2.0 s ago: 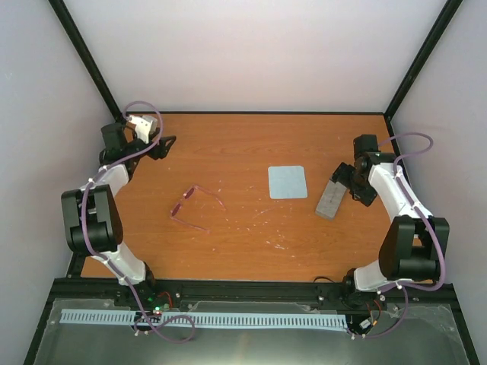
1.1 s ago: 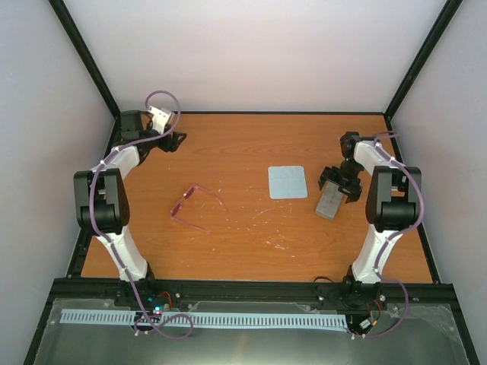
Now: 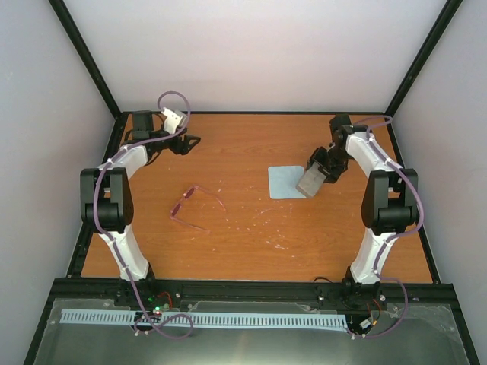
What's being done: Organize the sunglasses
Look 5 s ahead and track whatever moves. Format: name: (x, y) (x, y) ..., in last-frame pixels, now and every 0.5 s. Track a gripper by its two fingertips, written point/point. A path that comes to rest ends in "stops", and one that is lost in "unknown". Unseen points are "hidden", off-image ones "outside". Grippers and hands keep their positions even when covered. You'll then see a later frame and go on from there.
grey glasses case with green lining: (314, 178) (266, 161) (257, 191) (252, 202) (258, 201) (271, 197) (281, 209) (285, 211) (284, 210) (285, 210) (295, 215)
robot's left gripper: (186, 130)/(199, 139) (187, 136)/(199, 147) (187, 146)/(199, 159) (190, 151)/(201, 165) (189, 151)/(201, 165) (189, 158)/(200, 172) stops
robot's right gripper: (307, 170)/(321, 181) (254, 163)/(270, 170) (244, 191)/(261, 193) (241, 202)/(262, 202) (247, 202)/(264, 199) (260, 198)/(274, 188) (279, 218)/(286, 203) (281, 220)/(287, 204) (269, 211)/(285, 191) (252, 176)/(254, 175) (264, 209)/(266, 208)

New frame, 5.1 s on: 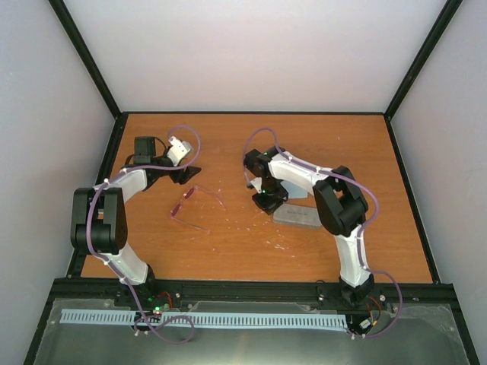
grey glasses case with green lining: (298, 216) (300, 216) (300, 216) (298, 215) (298, 210) (299, 208) (299, 208) (299, 208) (300, 208) (277, 177) (252, 159)
robot's left gripper: (189, 155)/(200, 170) (191, 155)/(202, 169) (191, 154)/(202, 168) (190, 155)/(202, 168) (189, 152)/(201, 164) (188, 145)/(201, 157) (185, 147)/(197, 158) (185, 149)/(197, 161) (185, 149)/(197, 160) (196, 141)/(209, 155) (207, 135)/(218, 148)
robot's right gripper: (269, 214)/(271, 212) (290, 227)/(292, 226) (311, 235)/(312, 235) (324, 230)/(325, 230) (320, 200)/(321, 200) (305, 192)/(321, 195) (292, 207)/(311, 205) (290, 208)/(311, 204) (291, 211)/(308, 206) (274, 175)/(291, 172) (240, 168)/(253, 166)

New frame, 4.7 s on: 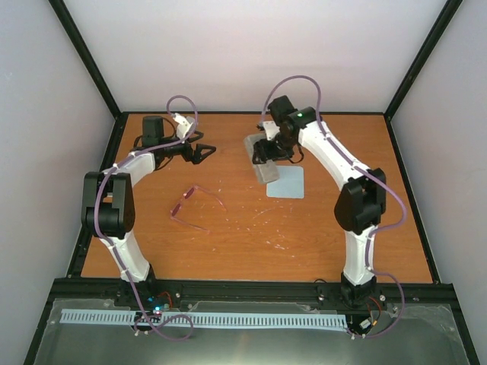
grey glasses case with green lining: (262, 158) (245, 160) (235, 161) (229, 159) (227, 156) (228, 154) (228, 154) (227, 156) (225, 158) (226, 158) (229, 157)
robot's left gripper: (203, 135)/(215, 149) (209, 134)/(219, 147) (210, 133)/(220, 147) (211, 139)/(221, 154) (209, 143)/(220, 158) (210, 141)/(217, 154) (210, 139)/(217, 152) (210, 138)/(215, 152) (213, 137)/(219, 152) stops
robot's right gripper: (255, 163)/(271, 160) (235, 163)/(247, 161) (229, 164)/(241, 162) (228, 162)/(240, 161) (226, 161)/(238, 159) (224, 158)/(235, 155) (223, 157)/(235, 154) (223, 162)/(234, 159) (220, 161)/(231, 159) (222, 161)/(232, 159) (225, 158)/(236, 157)

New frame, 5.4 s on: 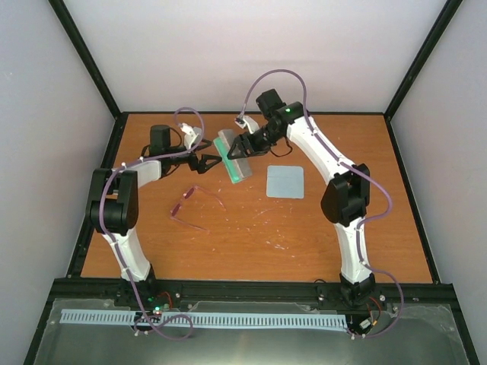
grey glasses case with green lining: (233, 156) (240, 167) (243, 174) (246, 175) (251, 174) (254, 173) (253, 171) (253, 166) (247, 164) (237, 169) (237, 170)
robot's left gripper: (210, 143)/(220, 159) (195, 142)/(208, 155) (195, 141)/(208, 155) (194, 141)/(208, 155) (194, 142)/(208, 155) (194, 143)/(208, 156) (195, 145)/(208, 158) (194, 144)/(207, 157) (175, 133)/(190, 144) (166, 135)/(181, 144) (165, 135)/(181, 144)
robot's right gripper: (230, 157)/(241, 156) (237, 169)/(247, 170) (242, 172)/(252, 175) (243, 173)/(253, 176) (244, 173)/(257, 176) (251, 176)/(263, 177) (256, 177)/(260, 176) (262, 152)/(265, 150) (254, 160)/(254, 156) (241, 163)/(240, 159) (240, 166)/(239, 155)

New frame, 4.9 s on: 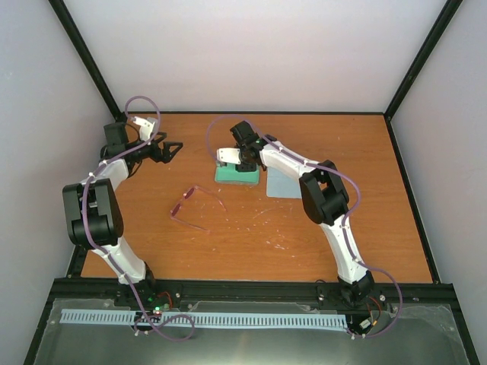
light blue cleaning cloth: (285, 182) (285, 182) (285, 182) (285, 182) (285, 182) (279, 199) (276, 219) (278, 224) stops
robot's left gripper: (166, 135)/(181, 144) (166, 135)/(182, 145) (184, 127)/(198, 140) (208, 120)/(220, 134) (207, 130)/(219, 142) (207, 134)/(219, 147) (207, 140)/(219, 153) (210, 137)/(221, 151) (235, 139)/(249, 155) (231, 146)/(246, 158) (223, 139)/(239, 151)
robot's right gripper: (240, 166)/(239, 155) (236, 164)/(238, 146) (241, 135)/(254, 119) (279, 152)/(279, 152) (280, 191)/(280, 191) (275, 211)/(275, 211) (274, 235)/(275, 235) (278, 185)/(278, 185) (289, 200)/(300, 199) (292, 205)/(302, 203) (290, 206)/(300, 204)

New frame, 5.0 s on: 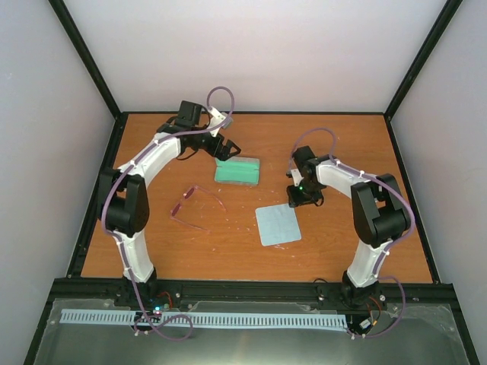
light blue cleaning cloth: (278, 224) (278, 224) (278, 224) (278, 224) (282, 221) (286, 217) stops
robot's left gripper: (223, 140)/(239, 151) (220, 144)/(236, 155) (218, 147)/(235, 159) (225, 153)/(241, 167) (250, 181)/(260, 194) (261, 180)/(269, 191) (265, 188)/(273, 200) (267, 194)/(273, 205) (269, 194)/(274, 203) (271, 198)/(273, 201) (272, 200)/(273, 200)
robot's right gripper: (290, 206)/(301, 204) (289, 208)/(296, 205) (285, 209)/(292, 207) (289, 208)/(289, 208) (294, 207)/(294, 207) (302, 203)/(302, 203) stops

